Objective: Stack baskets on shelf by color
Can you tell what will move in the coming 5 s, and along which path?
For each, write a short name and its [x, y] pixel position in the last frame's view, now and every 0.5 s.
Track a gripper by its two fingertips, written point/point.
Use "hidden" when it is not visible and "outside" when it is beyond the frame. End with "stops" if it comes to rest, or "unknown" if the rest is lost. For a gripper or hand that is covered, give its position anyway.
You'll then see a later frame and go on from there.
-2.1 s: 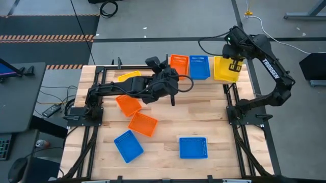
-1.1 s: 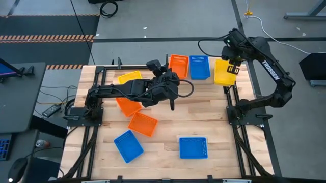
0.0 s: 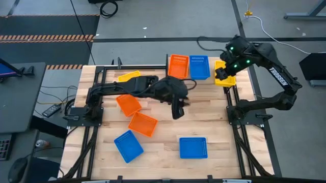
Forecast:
yellow plastic basket: [225, 74] [225, 74] [225, 72] [224, 70] [223, 68] stops
robot's left gripper: [189, 101]/[190, 106] [189, 107]/[190, 111] [188, 106]/[189, 111] [188, 106]/[189, 111] [189, 104]/[189, 109] [178, 103]/[179, 108] [174, 101]/[176, 105] [181, 101]/[185, 105] [175, 98]/[179, 102] [171, 105]/[173, 110] [166, 111]/[168, 116]
robot's right gripper: [215, 78]/[218, 77] [218, 93]/[221, 92] [225, 87]/[228, 86] [224, 83]/[227, 82] [220, 81]/[223, 80] [219, 89]/[222, 89] [218, 104]/[220, 102] [216, 124]/[219, 118] [208, 143]/[214, 137] [202, 146]/[209, 142] [201, 149]/[208, 146]

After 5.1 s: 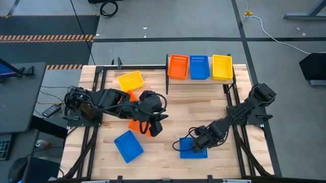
blue plastic basket: [193, 148] [191, 141] [185, 122] [192, 77] [197, 62] [200, 60] stops
robot's left gripper: [166, 111]/[168, 117] [164, 112]/[166, 117] [160, 105]/[162, 110] [164, 100]/[166, 105] [167, 99]/[169, 104] [169, 81]/[172, 86] stops
robot's right gripper: [201, 150]/[207, 147] [200, 148]/[202, 146] [193, 121]/[193, 121] [194, 85]/[194, 85] [197, 72]/[197, 72] [201, 71]/[201, 72] [203, 72]/[203, 72] [203, 70]/[203, 71] stops

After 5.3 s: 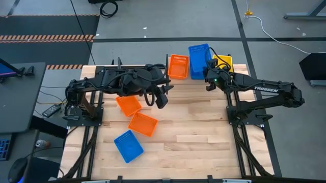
robot's left gripper: [171, 81]/[174, 86] [172, 81]/[175, 86] [172, 79]/[174, 84] [170, 72]/[173, 78] [171, 74]/[173, 80] [171, 69]/[173, 76] [171, 59]/[174, 65] [182, 58]/[184, 63] [183, 64]/[184, 69] stops
robot's right gripper: [204, 67]/[203, 71] [203, 66]/[202, 69] [203, 65]/[203, 69] [202, 67]/[202, 72] [199, 58]/[198, 66] [192, 62]/[192, 69] [194, 57]/[195, 60] [201, 70]/[204, 66] [199, 76]/[203, 70] [194, 72]/[197, 66] [192, 72]/[196, 67]

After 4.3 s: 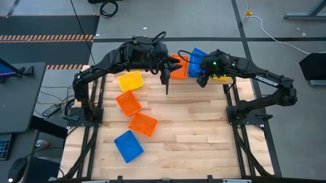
robot's right gripper: [196, 73]/[199, 68] [193, 72]/[196, 66] [193, 71]/[195, 69] [195, 71]/[195, 70] [200, 66]/[200, 66] [196, 73]/[196, 72] [195, 78]/[196, 76] [196, 81]/[197, 77] [196, 80]/[197, 76] [195, 77]/[197, 73] [196, 82]/[196, 78]

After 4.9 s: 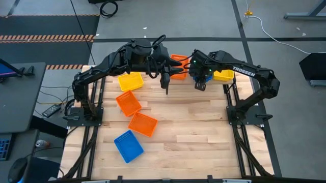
orange plastic basket: [143, 124] [143, 124] [143, 124] [143, 124] [143, 124] [143, 124] [143, 124] [143, 124] [147, 124] [152, 103] [163, 76]
robot's left gripper: [182, 65]/[183, 70] [182, 65]/[183, 70] [181, 65]/[183, 71] [161, 74]/[163, 78] [155, 101]/[160, 105] [156, 115]/[162, 122] [145, 122]/[151, 129] [151, 127]/[158, 131] [153, 131]/[156, 134] [162, 116]/[162, 116] [165, 90]/[165, 90]
robot's right gripper: [196, 82]/[197, 78] [196, 83]/[196, 80] [197, 81]/[197, 78] [197, 74]/[198, 69] [201, 81]/[203, 75] [212, 82]/[214, 77] [217, 81]/[220, 77] [215, 82]/[217, 77] [217, 83]/[219, 77] [219, 82]/[220, 77] [219, 79]/[221, 74]

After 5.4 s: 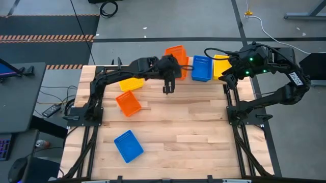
orange plastic basket: [176, 60] [178, 60] [177, 63] [177, 65] stops
robot's left gripper: [176, 76]/[176, 76] [177, 75]/[177, 75] [178, 75]/[178, 76] [177, 74]/[177, 77] [177, 68]/[177, 75] [179, 75]/[179, 77] [173, 73]/[173, 76] [152, 81]/[155, 85] [140, 84]/[143, 86] [137, 75]/[143, 75] [140, 80]/[146, 79]

